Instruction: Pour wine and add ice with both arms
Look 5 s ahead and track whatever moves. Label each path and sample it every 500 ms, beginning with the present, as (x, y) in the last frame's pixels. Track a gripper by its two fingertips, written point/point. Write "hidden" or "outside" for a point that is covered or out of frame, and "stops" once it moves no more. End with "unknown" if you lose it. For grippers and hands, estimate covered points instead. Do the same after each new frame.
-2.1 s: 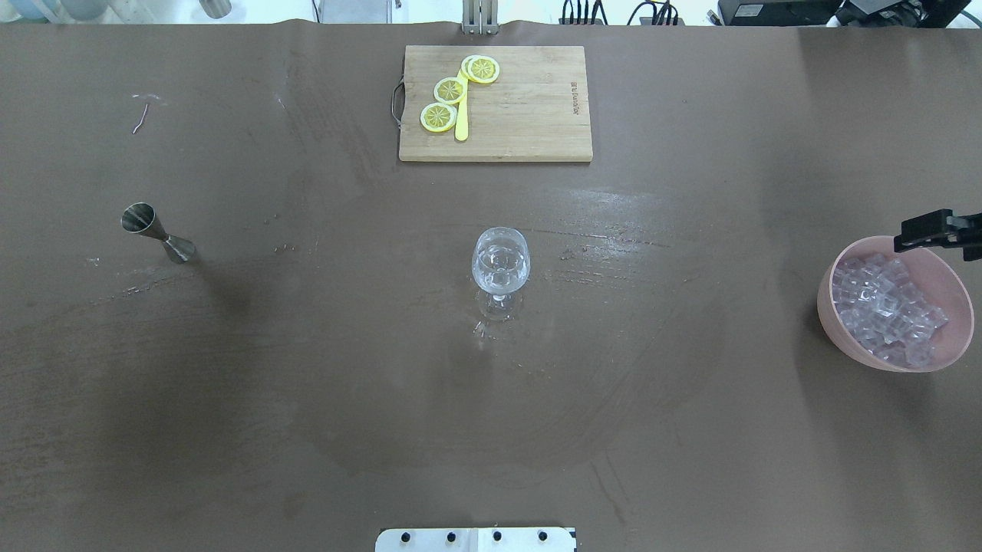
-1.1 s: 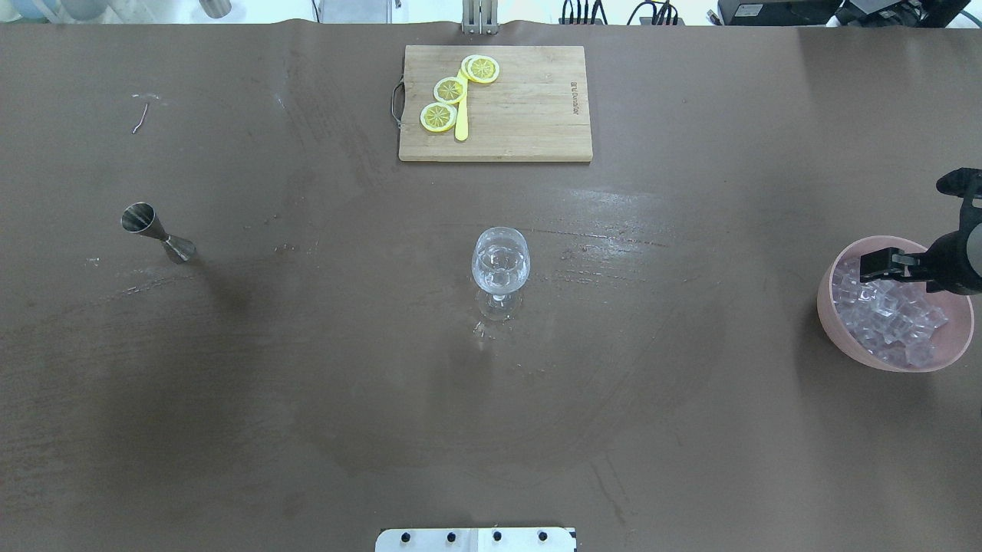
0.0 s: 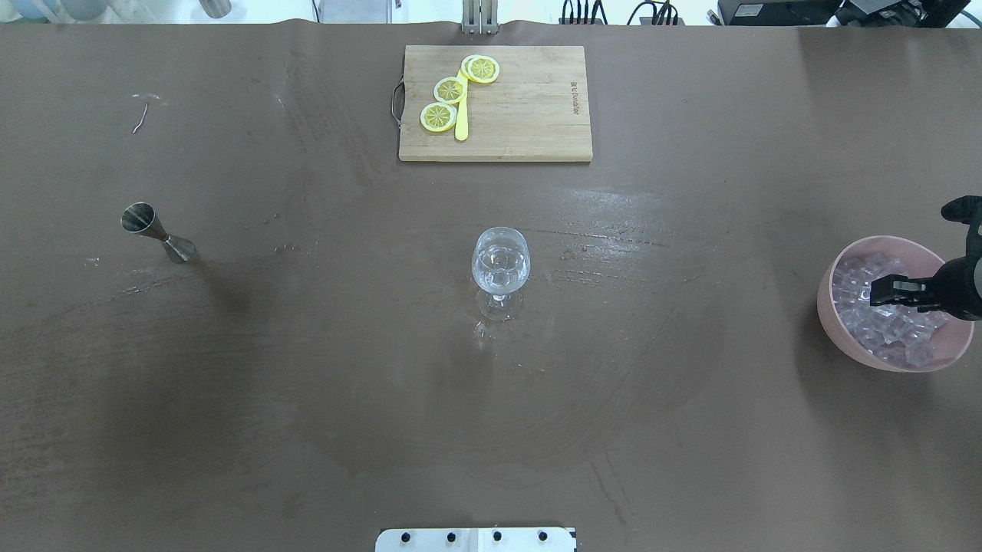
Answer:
clear ice cube: (870, 299) (870, 299) (867, 296) (827, 262) (788, 228) (693, 211) (563, 204) (518, 213) (482, 232) (466, 236) (457, 236)
robot's right gripper: (881, 302)/(927, 308) (876, 304)/(919, 310) (883, 307)/(905, 310) (879, 299)/(895, 301) (823, 242)/(839, 243) (682, 205)/(698, 205) (577, 215)/(595, 216) (530, 220)/(548, 222) (511, 243)/(529, 245) (508, 248)/(526, 250) (499, 247)/(518, 248)

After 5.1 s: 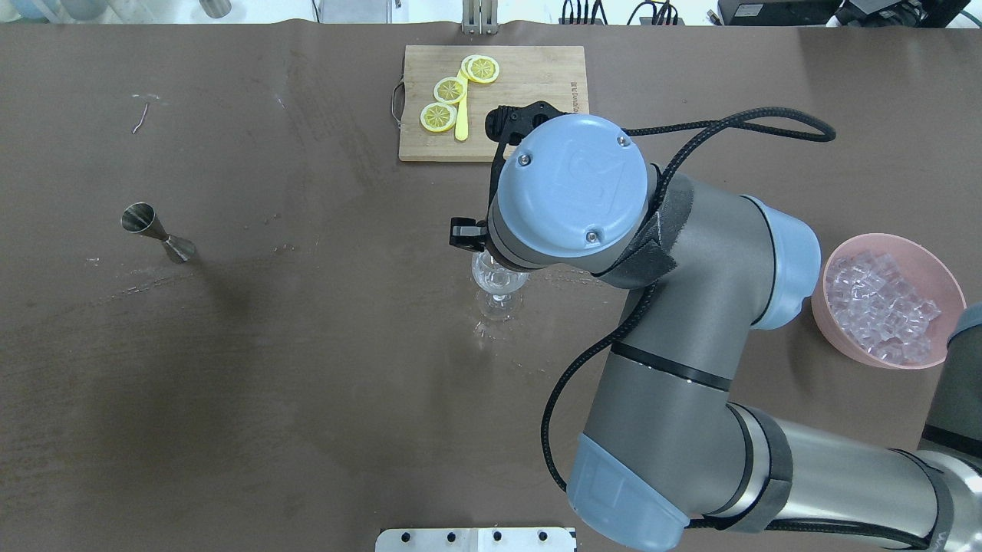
clear ice cube: (456, 236) (453, 237) (456, 241) (499, 270) stops
robot's right gripper: (499, 247)/(518, 248) (497, 249)/(516, 250) (490, 246)/(520, 247) (467, 236)/(540, 240) (473, 238)/(549, 241) (572, 220)/(647, 219) (725, 195)/(799, 182) (901, 208)/(974, 189) outside outside outside

